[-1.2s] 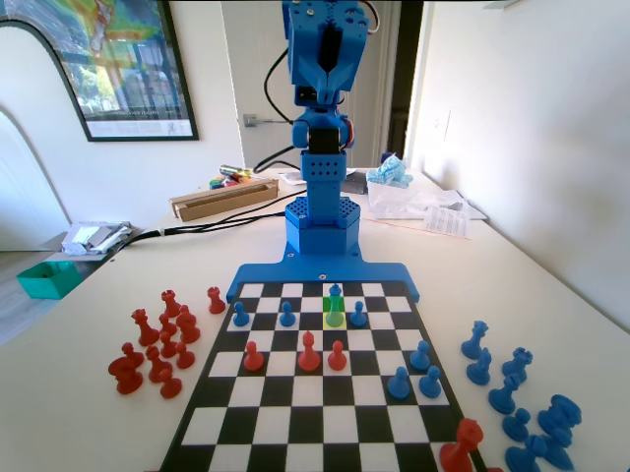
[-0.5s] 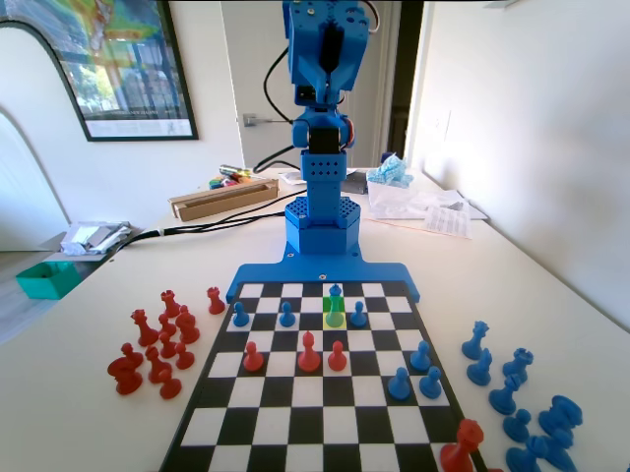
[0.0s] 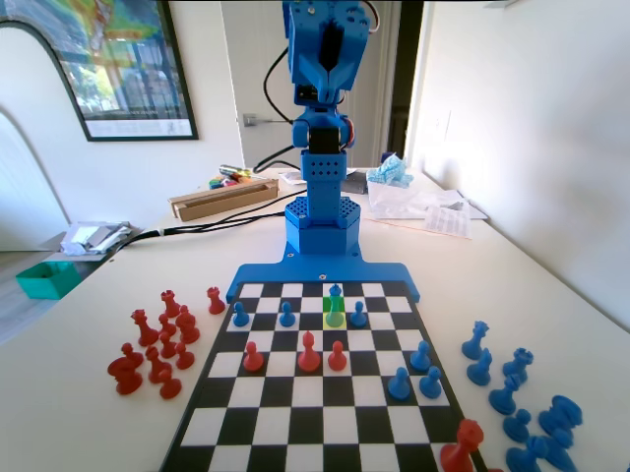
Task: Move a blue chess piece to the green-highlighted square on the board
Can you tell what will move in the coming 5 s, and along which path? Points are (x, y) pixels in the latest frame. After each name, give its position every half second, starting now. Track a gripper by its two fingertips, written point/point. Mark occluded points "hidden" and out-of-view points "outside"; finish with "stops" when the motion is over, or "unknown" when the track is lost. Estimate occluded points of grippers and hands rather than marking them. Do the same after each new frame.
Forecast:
blue chess king: (335, 309) (335, 309) (335, 309) (335, 309) (335, 309) (335, 309) (335, 309) (335, 309) (334, 302) (334, 293) (334, 291)
gripper: (320, 128)/(321, 128) (334, 138)/(334, 138) (344, 203)/(344, 203) (342, 251)/(346, 249) (323, 269)/(331, 261) (323, 303)/(334, 292) (330, 317)/(340, 306) (337, 326)/(346, 316) (337, 329)/(341, 324) (333, 317)/(336, 313) (332, 307)/(335, 304)

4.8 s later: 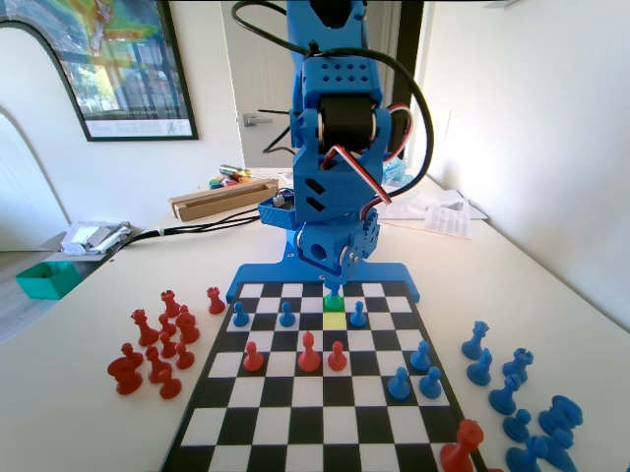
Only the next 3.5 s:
gripper: (332, 308)/(335, 305) (335, 309)/(337, 305) (334, 307)/(341, 299) (342, 260)/(350, 254) (338, 167)/(343, 167) (331, 140)/(331, 140) (325, 155)/(326, 155) (316, 135)/(316, 135)

